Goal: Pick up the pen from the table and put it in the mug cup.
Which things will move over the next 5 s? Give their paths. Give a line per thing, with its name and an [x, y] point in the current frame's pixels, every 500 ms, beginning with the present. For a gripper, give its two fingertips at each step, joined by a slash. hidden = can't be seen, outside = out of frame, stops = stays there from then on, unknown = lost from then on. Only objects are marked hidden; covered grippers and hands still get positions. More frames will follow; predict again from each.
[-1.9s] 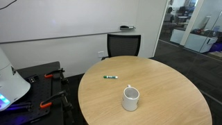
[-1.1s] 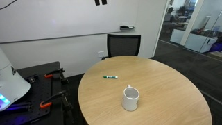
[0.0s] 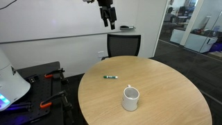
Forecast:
gripper: [113, 29]/[107, 27] [115, 39]/[109, 36] [114, 51]/[110, 46] [113, 62]/[110, 55] [114, 70]/[113, 63] [114, 71]/[112, 64] [112, 72]/[111, 66] [110, 75]/[109, 68] [111, 77]/[111, 70] [112, 78]/[112, 72] [113, 78]/[113, 75]

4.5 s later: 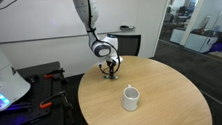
green and white marker: [111, 77] [111, 76] [113, 74] [117, 71] [120, 69] [120, 67] [126, 67] [131, 65] [135, 64] [136, 65] [133, 71]
gripper: [112, 78]/[112, 72] [113, 78]/[113, 75] [114, 75]/[114, 74] [119, 71]/[119, 70] [123, 70]/[123, 69] [122, 68]/[123, 67] [129, 68]/[130, 67] [133, 66]/[134, 65] [136, 64]/[139, 64] [136, 66]/[139, 66] [132, 72]/[136, 73]

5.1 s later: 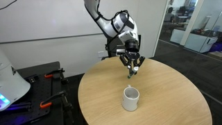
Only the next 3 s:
green and white marker: [133, 73] [135, 82] [133, 89] [130, 97] [130, 99] stops
gripper: [132, 74]/[135, 74] [134, 83]/[137, 84] [136, 90]/[139, 91] [136, 90]/[142, 91] [129, 82]/[143, 84] [123, 73]/[139, 74] [120, 66]/[136, 66]

